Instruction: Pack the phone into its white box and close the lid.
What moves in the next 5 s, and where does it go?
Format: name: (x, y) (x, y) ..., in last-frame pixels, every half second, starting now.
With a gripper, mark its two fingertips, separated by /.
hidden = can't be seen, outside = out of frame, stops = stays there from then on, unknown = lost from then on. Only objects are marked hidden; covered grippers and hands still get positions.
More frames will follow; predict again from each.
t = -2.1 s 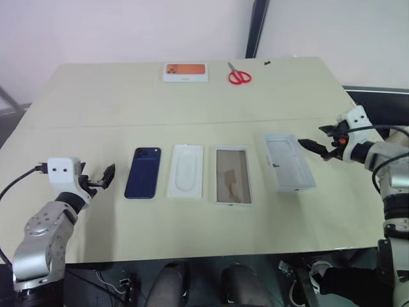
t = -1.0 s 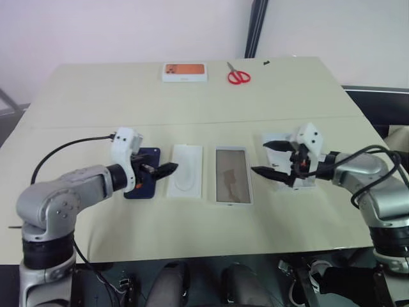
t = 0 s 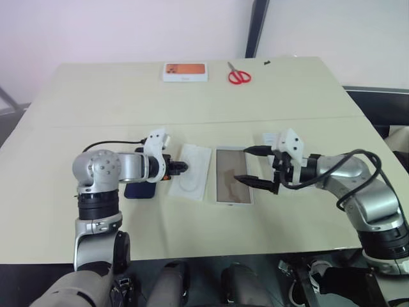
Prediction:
white insert tray: (191, 172) (192, 154) (208, 154) (230, 172) (230, 174) (232, 174) stops
left gripper: (189, 166)/(181, 171) (183, 149)/(181, 151) (201, 147)/(199, 150) (224, 158)/(219, 163) (194, 159)/(177, 157) (176, 169)/(158, 156) (177, 180)/(162, 162) (179, 187)/(165, 166) (178, 188)/(162, 168) (175, 196)/(158, 174) (178, 221)/(170, 191)
right gripper: (234, 177)/(243, 150) (234, 178)/(244, 151) (238, 174)/(249, 148) (243, 170)/(255, 145) (235, 164)/(240, 153) (232, 162)/(234, 159) (235, 165)/(237, 163) (233, 169)/(234, 167) (230, 187)/(231, 182) (232, 203)/(232, 187) (233, 212)/(233, 202)

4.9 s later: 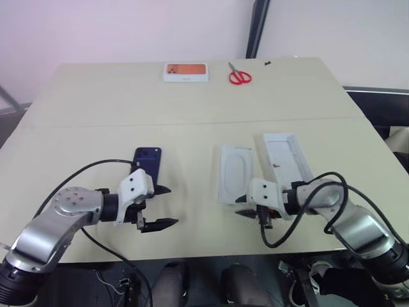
dark blue phone: (143, 173) (143, 173) (143, 173) (143, 173) (144, 172) (145, 171) (144, 169) (148, 163) (148, 159) (146, 166) (149, 164)
white insert tray: (236, 175) (224, 180) (218, 179) stops
white box base with brown interior: (236, 176) (224, 181) (218, 180) stops
left gripper: (179, 221)/(171, 191) (175, 220)/(166, 191) (157, 197)/(141, 175) (138, 171)/(119, 168) (142, 168)/(125, 174) (153, 167)/(133, 174) (155, 162)/(137, 172) (150, 159)/(145, 164) (150, 155)/(145, 162) (145, 162)/(143, 165) (147, 162)/(145, 165)
right gripper: (235, 212)/(235, 201) (225, 209)/(225, 205) (212, 194)/(213, 178) (183, 172)/(183, 169) (164, 181)/(164, 178) (158, 182)/(159, 178) (158, 184)/(158, 180) (166, 183)/(166, 180) (180, 173)/(180, 169) (172, 182)/(173, 178) (174, 181)/(174, 178)

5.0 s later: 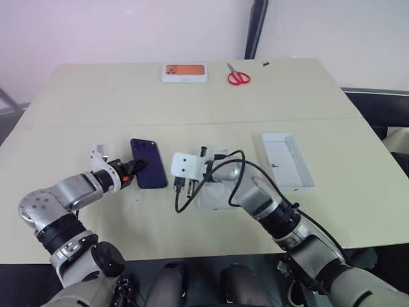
dark blue phone: (149, 164) (195, 147) (213, 171) (219, 178) (219, 178) (220, 179) (231, 179) (245, 180) stops
white insert tray: (217, 178) (217, 178) (219, 178) (220, 178) (220, 178) (221, 179) (231, 180) (246, 180) stops
white box base with brown interior: (217, 180) (217, 180) (219, 180) (220, 180) (220, 180) (221, 180) (231, 181) (246, 182) stops
left gripper: (147, 162)/(145, 165) (193, 146)/(191, 149) (213, 165)/(207, 170) (212, 157)/(192, 170) (173, 150)/(156, 154) (186, 169)/(184, 167) (212, 186)/(211, 184) (226, 187)/(225, 185) (227, 187)/(226, 185) (216, 184)/(215, 182) (205, 180)/(205, 178)
right gripper: (174, 181)/(174, 178) (222, 153)/(223, 152) (241, 159)/(242, 158) (240, 160)/(241, 158) (239, 164)/(240, 163) (242, 178)/(243, 176) (248, 185)/(248, 182) (263, 186)/(263, 184) (263, 185)/(263, 184) (264, 176)/(269, 176) (266, 167)/(274, 168)

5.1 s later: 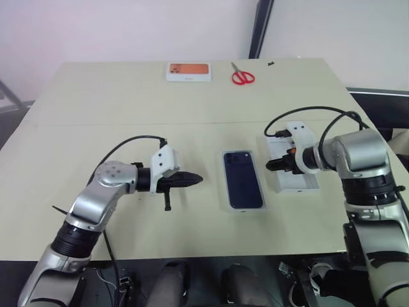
white box lid with blue phone picture: (291, 163) (277, 154) (215, 150) (210, 175) (217, 179) (224, 182) (227, 183) (231, 182) (236, 177) (240, 177) (243, 177)
left gripper: (203, 180)/(203, 178) (198, 176)/(197, 174) (178, 158)/(178, 157) (189, 161)/(189, 159) (191, 165)/(191, 163) (193, 169)/(193, 167) (196, 180)/(196, 178) (209, 182)/(208, 180) (215, 171)/(215, 169) (219, 174)/(218, 172) (221, 174)/(220, 172)
right gripper: (266, 166)/(275, 167) (260, 156)/(263, 156) (208, 151)/(213, 154) (204, 166)/(212, 173) (228, 162)/(233, 166) (252, 158)/(254, 158) (254, 161)/(255, 159) (248, 172)/(248, 170) (254, 173)/(255, 171) (258, 171)/(258, 169) (260, 171)/(260, 169)

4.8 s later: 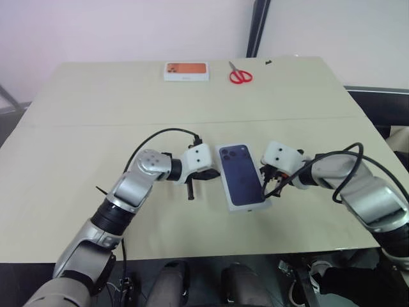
left gripper: (220, 175)/(220, 173) (221, 173)/(220, 171) (222, 171)/(222, 169) (210, 168)/(209, 166) (221, 160)/(221, 158) (224, 164)/(223, 162) (218, 176)/(218, 174) (224, 177)/(224, 175) (230, 170)/(229, 169) (238, 162)/(237, 160) (231, 171)/(231, 169)
right gripper: (259, 171)/(260, 169) (260, 171)/(261, 169) (261, 172)/(261, 170) (271, 170)/(272, 168) (262, 188)/(263, 186) (259, 190)/(259, 188) (259, 176)/(259, 174) (260, 172)/(260, 170) (258, 187)/(258, 185) (256, 202)/(256, 200) (256, 203)/(257, 201)

